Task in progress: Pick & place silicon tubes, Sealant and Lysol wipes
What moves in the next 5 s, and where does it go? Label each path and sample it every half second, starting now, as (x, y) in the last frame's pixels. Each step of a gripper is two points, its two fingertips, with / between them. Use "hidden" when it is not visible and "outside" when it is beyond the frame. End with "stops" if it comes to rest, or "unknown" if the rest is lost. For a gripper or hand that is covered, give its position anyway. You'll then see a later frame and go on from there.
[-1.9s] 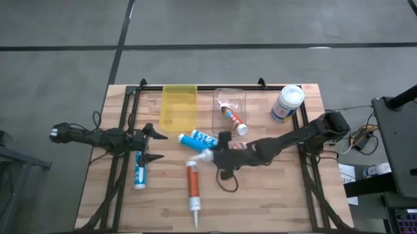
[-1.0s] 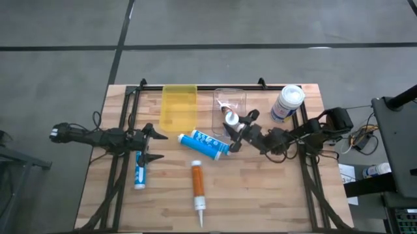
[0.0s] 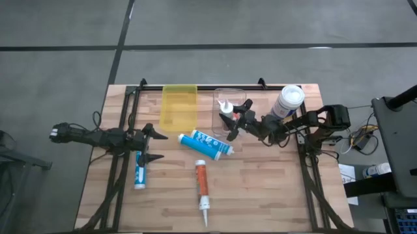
orange sealant tube with white nozzle: (227, 112) (222, 111) stops
orange sealant tube with white nozzle: (203, 189) (204, 189) (205, 189) (208, 188) (211, 188) (213, 188) (218, 189) (230, 192) (241, 196) (251, 205) (255, 221)
robot's right gripper: (220, 113)/(225, 104) (219, 113)/(227, 100) (219, 113)/(227, 99) (220, 112)/(227, 99) (216, 121)/(222, 106) (212, 141)/(218, 129) (205, 165)/(213, 157) (202, 173)/(216, 168) (202, 188)/(217, 182) (192, 181)/(207, 176) (210, 208)/(221, 193)

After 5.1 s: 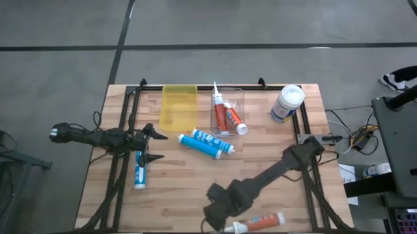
orange sealant tube with white nozzle: (256, 224) (257, 231) (238, 209) (218, 186) (219, 157) (234, 134) (244, 122) (259, 112) (277, 102) (283, 97) (284, 96)
robot's right gripper: (218, 217)/(228, 201) outside/(260, 218) outside/(259, 223) (220, 194)/(225, 187) (213, 149)/(220, 144) (226, 137)/(233, 134) (234, 124)/(242, 120) (250, 113)/(258, 110) (268, 103)/(276, 101) (274, 98)/(282, 96) (275, 97)/(283, 95)

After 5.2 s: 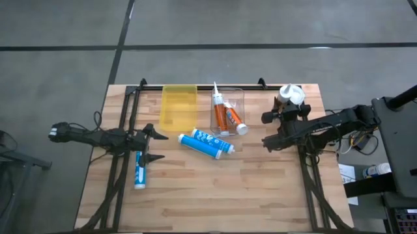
orange sealant tube with white nozzle: (284, 96) (284, 96) (279, 99) (278, 98) (277, 101) (273, 112) (271, 118) (265, 106) (254, 104) (260, 99) (255, 90)
robot's right gripper: (275, 97)/(283, 96) (275, 98)/(283, 96) (271, 101)/(279, 99) (269, 100)/(277, 98) (267, 103)/(275, 100) (261, 114)/(269, 110) (260, 119)/(267, 115) (258, 105)/(266, 102) (250, 106)/(258, 103) (252, 103)/(261, 101) (251, 89)/(259, 89)

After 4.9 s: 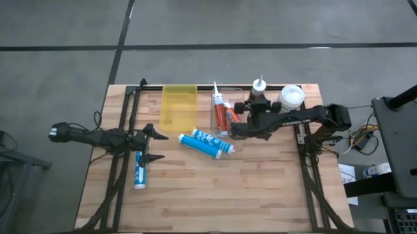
orange sealant tube with white nozzle: (258, 90) (241, 90) (237, 92) (254, 99) (261, 95) (253, 93) (246, 90) (242, 84) (235, 83) stops
robot's right gripper: (252, 91)/(260, 91) (243, 94)/(251, 91) (237, 101)/(244, 96) (249, 98)/(256, 94) (254, 95)/(262, 92) (245, 91)/(252, 88) (237, 91)/(243, 87) (233, 86)/(239, 82) (228, 86)/(234, 82) (229, 86)/(235, 81) (230, 85)/(237, 80)

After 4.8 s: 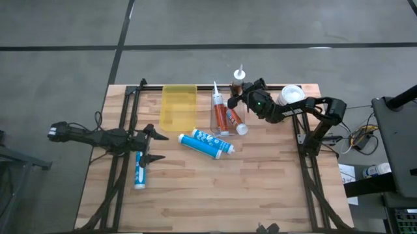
orange sealant tube with white nozzle: (238, 81) (237, 91) stops
robot's right gripper: (230, 85)/(236, 81) (229, 85)/(238, 80) (229, 85)/(238, 79) (234, 73)/(245, 65) (239, 65)/(251, 57) (240, 64)/(249, 60) (236, 68)/(243, 63) (226, 92)/(227, 81) (221, 108)/(220, 97) (219, 126)/(217, 115) (220, 130)/(216, 118)

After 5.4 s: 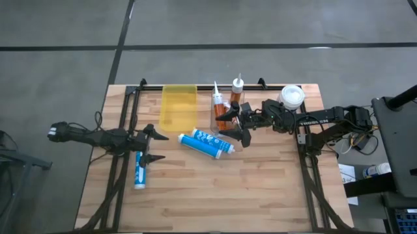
robot's right gripper: (220, 130)/(216, 118) (219, 131)/(216, 119) (227, 133)/(227, 122) (253, 130)/(254, 118) (285, 116)/(286, 105) (284, 115)/(287, 102) (275, 122)/(278, 109) (263, 127)/(268, 115) (262, 135)/(264, 122) stops

